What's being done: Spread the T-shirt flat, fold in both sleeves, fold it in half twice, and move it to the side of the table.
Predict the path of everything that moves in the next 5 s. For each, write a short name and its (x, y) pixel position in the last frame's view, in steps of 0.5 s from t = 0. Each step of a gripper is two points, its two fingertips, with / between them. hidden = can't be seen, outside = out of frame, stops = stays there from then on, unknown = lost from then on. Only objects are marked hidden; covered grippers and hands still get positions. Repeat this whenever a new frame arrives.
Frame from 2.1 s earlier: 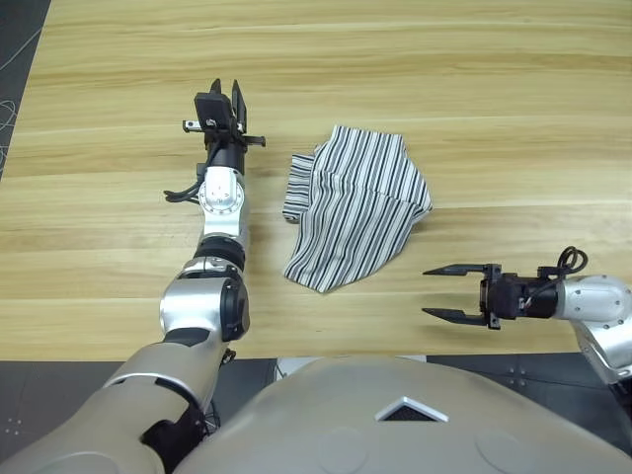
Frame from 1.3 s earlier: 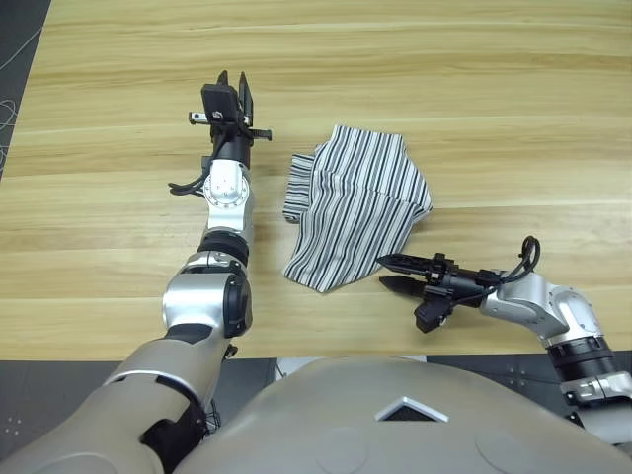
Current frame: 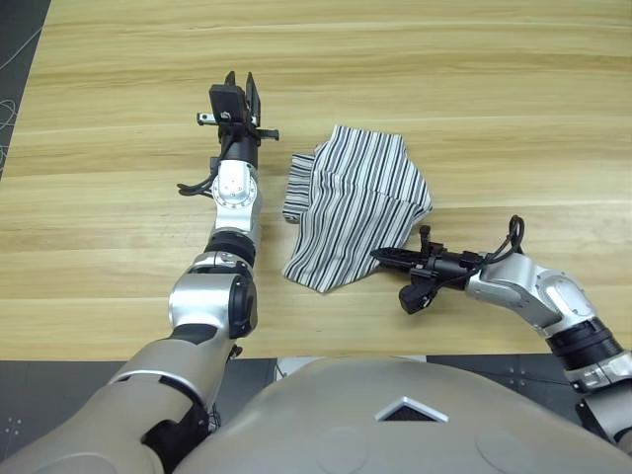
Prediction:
black and white striped T-shirt: (354, 203) (351, 192) (423, 86) (436, 66) (436, 66) (433, 70) (427, 81) (421, 91) (406, 159) (391, 226) (392, 203)
left gripper: (232, 70)/(250, 71) (238, 73)/(255, 74) (273, 62)/(290, 67) (324, 55)/(338, 66) (363, 65)/(372, 78) (359, 81)/(368, 95) (343, 121)/(354, 135) (328, 161)/(340, 176) (330, 200)/(339, 216) (332, 239)/(338, 256) (316, 226)/(320, 238)
right gripper: (370, 253)/(374, 258) (363, 170)/(366, 180) (498, 79)/(501, 84) (497, 105)/(507, 117) (459, 107)/(463, 119) (413, 119)/(417, 126) (405, 127)/(408, 133) (397, 135)/(399, 140) (385, 193)/(387, 197) (372, 250)/(374, 254) (381, 223)/(383, 228)

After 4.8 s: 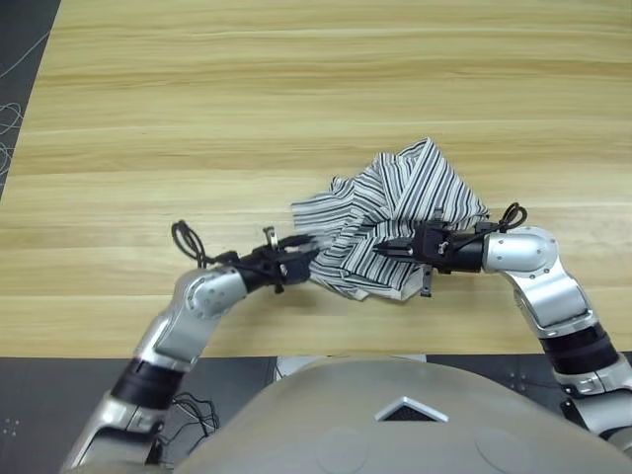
black and white striped T-shirt: (393, 226) (391, 169) (371, 183) (360, 199) (353, 209) stops
left gripper: (316, 237)/(321, 250) (316, 209)/(319, 220) (299, 255)/(299, 263) (266, 216)/(270, 233) (249, 208)/(254, 234) (254, 245)/(258, 280) (263, 260)/(266, 302) (274, 245)/(276, 288) (275, 242)/(275, 280) (267, 250)/(265, 273) (259, 258)/(256, 267)
right gripper: (372, 247)/(374, 251) (393, 188)/(395, 193) (472, 138)/(473, 144) (470, 110)/(469, 116) (467, 118)/(464, 127) (463, 180)/(458, 197) (457, 216)/(450, 240) (442, 212)/(438, 242) (429, 210)/(430, 238) (426, 216)/(429, 233) (424, 222)/(428, 228)

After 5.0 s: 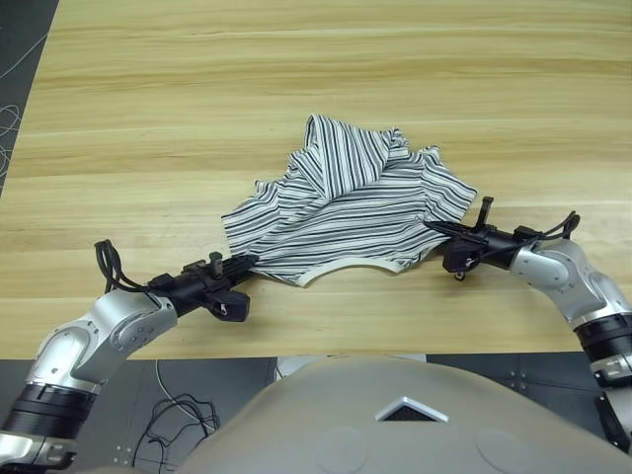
black and white striped T-shirt: (353, 207) (364, 249) (357, 249) (334, 72) (326, 34) (340, 105) (341, 189) (328, 236) (328, 237) (330, 235) (343, 218)
left gripper: (259, 258)/(256, 267) (300, 305)/(296, 315) (273, 221)/(269, 230) outside outside outside (247, 254)/(244, 261) (248, 347)/(243, 358) (240, 357)/(232, 378) (232, 354)/(224, 382) (228, 295)/(230, 320)
right gripper: (424, 222)/(428, 228) (440, 250)/(443, 262) (463, 188)/(466, 204) outside outside outside (454, 211)/(457, 220) (428, 264)/(431, 272) (417, 230)/(419, 250) (406, 195)/(407, 225) (398, 156)/(395, 183)

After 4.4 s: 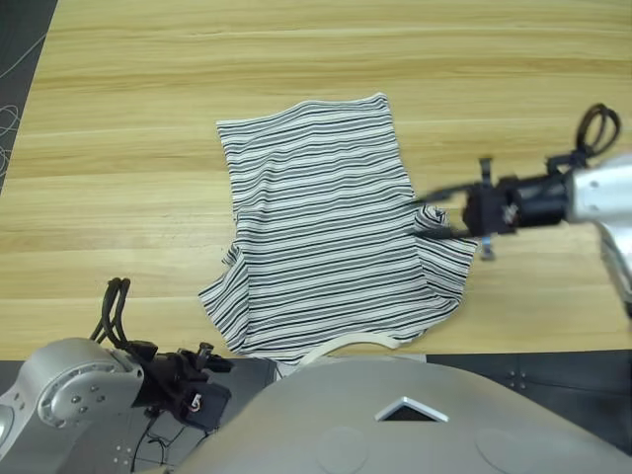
black and white striped T-shirt: (328, 238) (341, 221) (354, 204) (366, 188) (366, 188) (366, 188) (366, 188) (367, 188) (369, 187) (372, 186) (376, 185)
left gripper: (233, 365)/(223, 395) (229, 307)/(229, 332) (225, 248)/(235, 270) (221, 190)/(241, 207) (227, 204)/(245, 222) (233, 217)/(247, 230) (238, 224)/(245, 231) (243, 227)/(247, 231) (257, 222)/(261, 227) (296, 230)/(300, 235) (325, 239)/(328, 244)
right gripper: (408, 202)/(409, 233) (399, 164)/(398, 192) (391, 125)/(386, 150) (382, 87)/(375, 109) (405, 33)/(395, 62) (433, 0)/(418, 20) (455, 0)/(437, 0) (457, 0)/(439, 0) (447, 0)/(431, 0) (433, 0)/(418, 7) (428, 0)/(413, 19)

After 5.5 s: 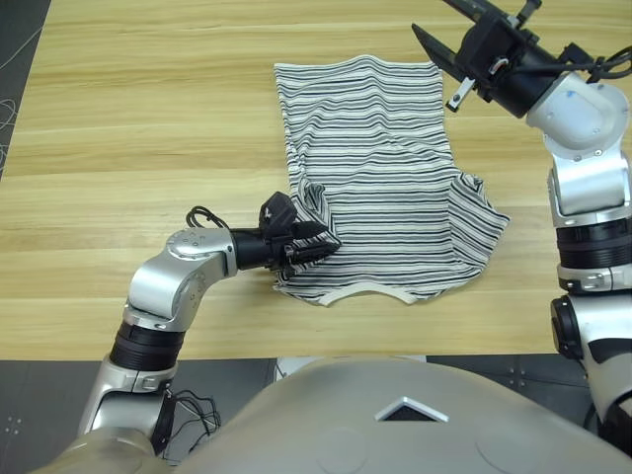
black and white striped T-shirt: (376, 185) (376, 185) (376, 185) (375, 185) (374, 185) (373, 185) (372, 184) (366, 182) stops
left gripper: (328, 227)/(340, 246) (275, 168)/(297, 200) (226, 142)/(258, 169) (228, 143)/(260, 169) (231, 144)/(263, 170) (238, 146)/(269, 171) (244, 147)/(274, 172) (248, 146)/(279, 172) (248, 145)/(278, 169) (241, 168)/(261, 209) (231, 221)/(227, 275)
right gripper: (426, 0)/(412, 24) (508, 152)/(490, 178) (517, 203)/(499, 229) (501, 210)/(490, 225) (486, 213)/(482, 219) (477, 199)/(473, 206) (469, 185)/(465, 194) (419, 207)/(417, 214) (393, 204)/(391, 215) (439, 212)/(437, 234) (475, 250)/(479, 282)

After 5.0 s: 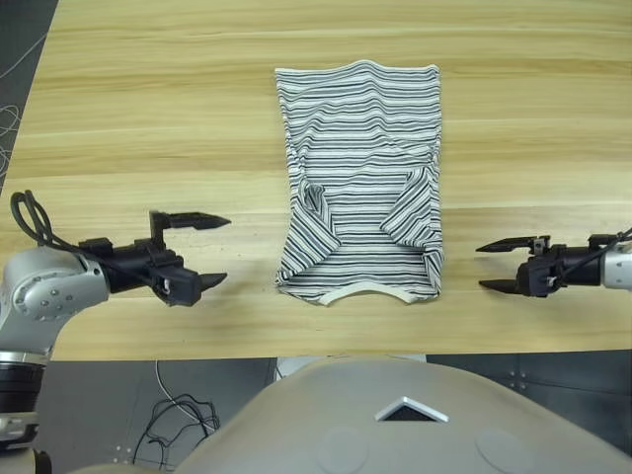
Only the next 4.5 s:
black and white striped T-shirt: (362, 183) (362, 183) (361, 183) (361, 182) (361, 180) (354, 198) (343, 231) (342, 226) (340, 203) (336, 193)
left gripper: (231, 221)/(227, 275) (281, 255)/(271, 299) (313, 252)/(301, 293) (309, 253)/(300, 287) (305, 263)/(300, 281) (305, 300)/(302, 308) (307, 347)/(304, 356) (298, 311)/(296, 319) (278, 214)/(278, 221) (264, 166)/(264, 172)
right gripper: (475, 250)/(479, 282) (441, 247)/(444, 281) (411, 241)/(417, 273) (410, 260)/(417, 274) (409, 261)/(414, 270) (413, 271)/(417, 277) (427, 289)/(433, 298) (439, 268)/(444, 280) (420, 191)/(422, 203) (398, 149)/(398, 160)

